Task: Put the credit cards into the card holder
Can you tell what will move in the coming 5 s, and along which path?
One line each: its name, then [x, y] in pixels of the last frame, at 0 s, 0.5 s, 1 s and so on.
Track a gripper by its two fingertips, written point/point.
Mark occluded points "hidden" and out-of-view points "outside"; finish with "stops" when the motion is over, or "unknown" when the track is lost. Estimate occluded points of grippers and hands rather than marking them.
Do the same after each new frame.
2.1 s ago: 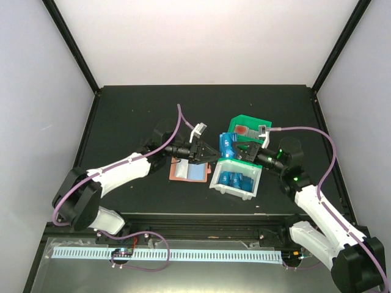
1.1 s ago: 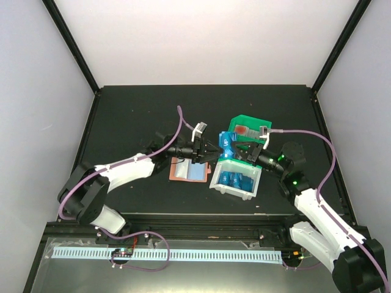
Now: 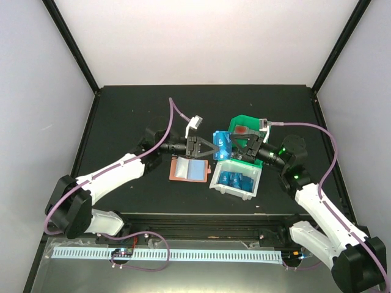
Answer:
blue credit card: [221, 146] [219, 147] [219, 147] [218, 148] [218, 148] [219, 149] [218, 145] [218, 146] [208, 144] [193, 157] [186, 170]
blue credit card: [223, 145] [222, 146] [221, 146] [221, 147] [220, 147] [220, 149] [221, 144] [221, 145] [229, 130] [219, 148] [210, 174]
robot's left gripper: [218, 150]/[218, 150] [216, 151]/[216, 151] [216, 151]/[216, 151] [215, 152]/[215, 152] [215, 152]/[215, 152] [215, 151]/[215, 151] [215, 148]/[215, 148] [214, 148]/[214, 148] [204, 147]/[204, 147] [189, 163]/[189, 163] [184, 173]/[184, 173]
robot's right gripper: [230, 137]/[231, 139] [229, 132]/[229, 134] [228, 133]/[228, 135] [228, 133]/[228, 136] [227, 132]/[227, 137] [223, 139]/[224, 141] [224, 139]/[224, 139] [224, 139]/[224, 139] [234, 125]/[234, 125] [219, 143]/[219, 143] [206, 176]/[206, 176]

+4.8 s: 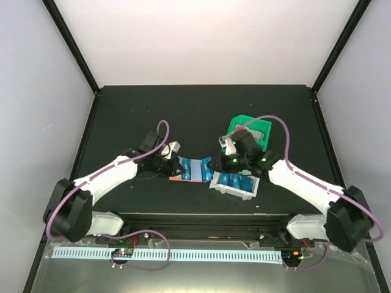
blue credit card: [185, 168] [186, 171] [187, 170] [188, 170] [189, 170] [190, 169] [192, 169] [194, 170] [194, 170] [196, 170] [198, 169]
blue credit card: [206, 170] [213, 178] [217, 181] [211, 175] [208, 169] stops
robot's left gripper: [184, 171]/[184, 171] [186, 172]/[186, 172] [185, 171]/[185, 171] [186, 171]/[186, 171] [186, 172]/[186, 172] [188, 171]/[188, 171] [190, 171]/[190, 171] [190, 174]/[194, 171] [182, 174]/[191, 170] [190, 172]/[195, 170] [193, 171]/[196, 170]
robot's right gripper: [207, 166]/[207, 166] [213, 177]/[213, 177] [218, 177]/[218, 177] [206, 169]/[206, 169] [209, 165]/[209, 165] stops

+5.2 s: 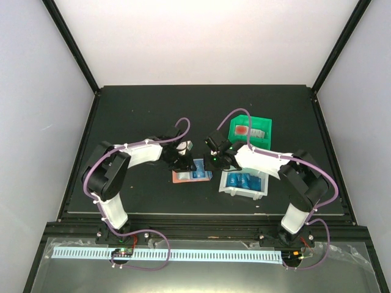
blue credit card: [199, 169] [199, 169] [199, 169] [199, 169] [197, 169] [193, 169] [182, 170] stops
blue credit card: [208, 170] [210, 169] [210, 168] [211, 170] [207, 170] [201, 170] [191, 171] [192, 169] stops
robot's left gripper: [191, 171]/[196, 170] [191, 171]/[193, 171] [191, 173]/[192, 173] [191, 173]/[191, 173] [191, 173]/[191, 173] [183, 173]/[187, 173] [171, 165]/[177, 165] [171, 170]/[180, 169] [169, 173]/[177, 173] stops
robot's right gripper: [208, 166]/[208, 166] [207, 163]/[207, 163] [208, 163]/[208, 163] [209, 165]/[209, 165] [206, 167]/[206, 167] [200, 167]/[200, 167] [190, 167]/[190, 167] [193, 164]/[193, 164] [192, 163]/[192, 163] [195, 162]/[195, 162] [192, 163]/[192, 163]

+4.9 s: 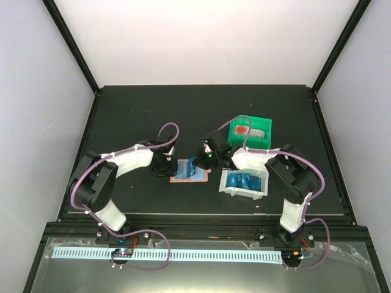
blue credit card: [191, 167] [189, 167] [189, 168] [188, 168] [187, 168] [187, 168] [186, 169] [187, 170] [189, 171] [186, 171] [182, 171]
robot's right gripper: [193, 163]/[193, 163] [190, 163]/[190, 163] [189, 164]/[189, 164] [191, 166]/[191, 166] [187, 166]/[187, 166] [186, 166]/[186, 166] [187, 166]/[187, 166] [185, 167]/[186, 168] [189, 167]/[194, 170] [191, 173]/[192, 173] [187, 173]/[187, 173]

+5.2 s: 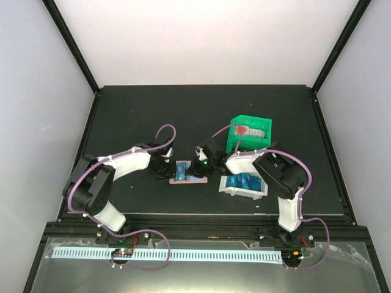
black credit card: hidden hidden hidden [237, 154] [236, 155] [235, 156] [235, 156] [234, 155] [231, 155] stops
robot's left gripper: [170, 177]/[175, 176] [168, 175]/[176, 174] [158, 157]/[177, 156] [172, 146]/[191, 148] [182, 152]/[199, 154] [188, 151]/[202, 153] [190, 146]/[204, 148] stops
robot's right gripper: [186, 173]/[186, 173] [186, 170]/[188, 170] [218, 138]/[231, 139] [239, 145]/[254, 148] [237, 153]/[251, 159] [237, 151]/[244, 155] [238, 149]/[245, 152] [239, 154]/[245, 156] [232, 150]/[237, 152] [227, 148]/[231, 150] [223, 149]/[230, 152]

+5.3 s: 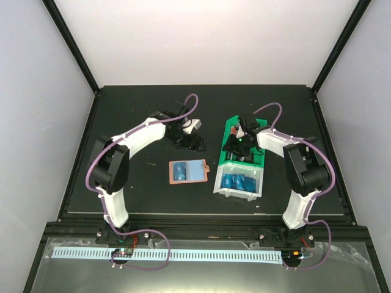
green and white card bins: [242, 158] [242, 158] [242, 158] [242, 158] [241, 158] [241, 158] [236, 157] [234, 157] stops
black credit card: [229, 154] [229, 154] [229, 154] [229, 153] [229, 153] [228, 153] [225, 152] [225, 144] [211, 145] [206, 154] [202, 162]
robot's left gripper: [191, 148]/[205, 150] [191, 148]/[205, 150] [190, 148]/[204, 150] [190, 148]/[204, 150] [190, 148]/[204, 150] [190, 148]/[204, 150] [190, 148]/[204, 150] [189, 150]/[203, 151] [188, 144]/[202, 145] [192, 167]/[195, 164] [197, 166]/[197, 166]
robot's right gripper: [223, 150]/[229, 153] [223, 151]/[228, 153] [223, 150]/[227, 153] [223, 150]/[227, 152] [224, 150]/[226, 151] [224, 150]/[226, 151] [225, 150]/[226, 150] [232, 145]/[232, 145] [215, 142]/[215, 142] [207, 159]/[207, 159] [206, 160]/[206, 160]

